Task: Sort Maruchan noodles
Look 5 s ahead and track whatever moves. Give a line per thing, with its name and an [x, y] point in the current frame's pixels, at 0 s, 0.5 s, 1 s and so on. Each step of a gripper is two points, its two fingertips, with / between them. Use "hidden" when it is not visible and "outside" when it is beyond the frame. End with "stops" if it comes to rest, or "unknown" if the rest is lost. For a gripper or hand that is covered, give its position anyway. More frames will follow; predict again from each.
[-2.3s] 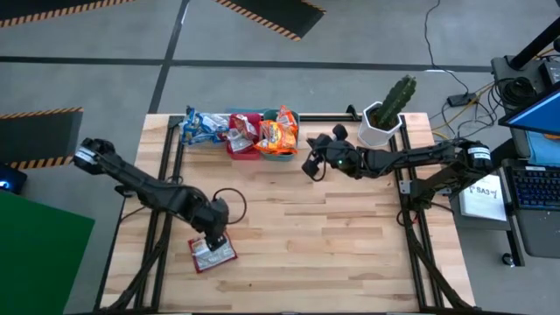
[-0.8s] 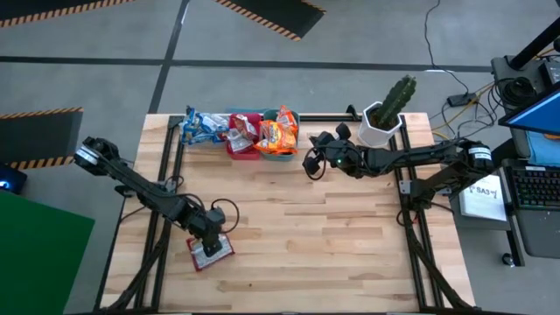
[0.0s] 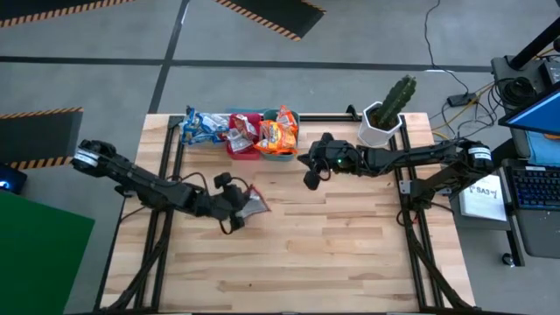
red and white noodle packet: [250, 203] [259, 194] [259, 192] [259, 191] [260, 189] [261, 187] [261, 186] [260, 180] [258, 156] [253, 123] [251, 109]
robot's left gripper: [251, 200]/[251, 200] [259, 189]/[259, 189] [261, 188]/[261, 188] [260, 188]/[260, 188] [260, 186]/[260, 186] [265, 182]/[265, 182] [265, 182]/[265, 183] [261, 175]/[263, 180] [241, 164]/[243, 170] [227, 152]/[231, 157] [227, 152]/[230, 157]
robot's right gripper: [297, 156]/[298, 156] [289, 182]/[290, 176] [271, 195]/[272, 183] [268, 188]/[270, 176] [266, 191]/[269, 179] [264, 190]/[267, 179] [265, 185]/[266, 181] [267, 182]/[268, 180] [264, 163]/[265, 161] [259, 123]/[260, 122] [255, 110]/[255, 108]

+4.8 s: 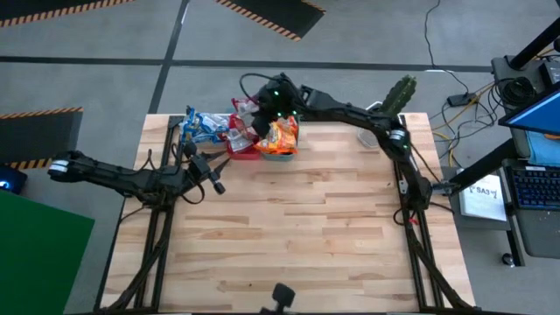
red and white noodle packet: [248, 112] [255, 105] [245, 123] [242, 124] [242, 126] [243, 126] [246, 125] stops
robot's left gripper: [227, 152]/[230, 156] [227, 152]/[230, 157] [227, 152]/[231, 157] [228, 153]/[231, 157] [227, 152]/[231, 157] [224, 151]/[228, 155] [214, 149]/[217, 153] [210, 153]/[213, 158] stops
robot's right gripper: [254, 114]/[255, 112] [260, 106]/[260, 105] [253, 122]/[255, 119] [245, 120]/[247, 116] [247, 126]/[248, 123] [245, 129]/[250, 120] [255, 148]/[258, 138] [288, 164]/[290, 152] [320, 165]/[322, 155] [342, 165]/[345, 154] [356, 160]/[359, 149]

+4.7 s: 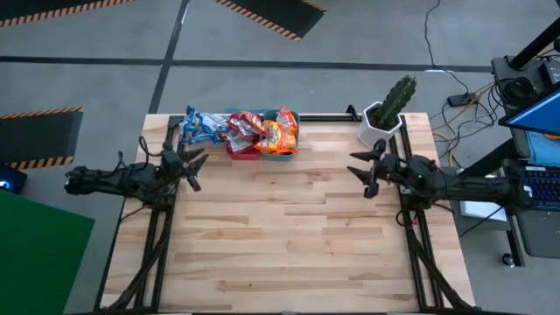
robot's left gripper: [204, 150]/[207, 154] [209, 157]/[212, 161] [216, 168]/[218, 173] [220, 192]/[220, 192] [221, 186]/[221, 187] stops
robot's right gripper: [348, 165]/[350, 154] [359, 160]/[362, 149] [360, 161]/[362, 153] [356, 165]/[357, 160] stops

